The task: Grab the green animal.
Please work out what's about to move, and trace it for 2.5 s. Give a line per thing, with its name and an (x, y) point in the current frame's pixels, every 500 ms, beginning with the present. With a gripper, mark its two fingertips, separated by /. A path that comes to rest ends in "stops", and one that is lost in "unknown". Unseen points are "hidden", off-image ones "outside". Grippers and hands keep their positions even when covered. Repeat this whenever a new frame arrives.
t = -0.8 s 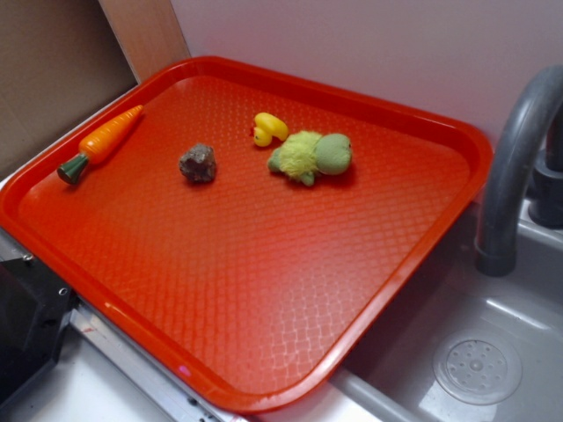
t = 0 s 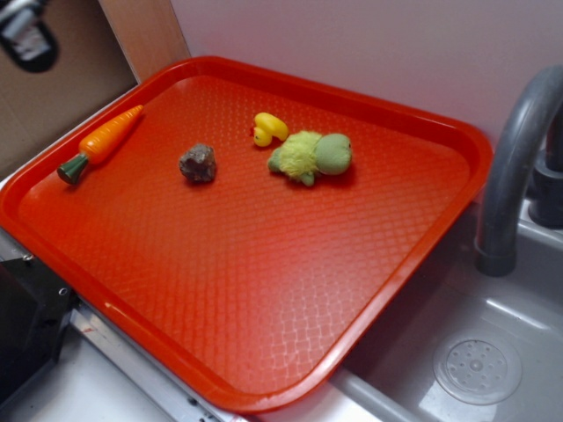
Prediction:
green plush turtle: (311, 156) (311, 156) (311, 156) (314, 155) (316, 158) (297, 149)
robot's right gripper: (34, 27)/(57, 46) (223, 65)/(232, 104) (306, 101)/(307, 145) (319, 123)/(316, 169) (316, 146)/(315, 187) (273, 103)/(279, 137)

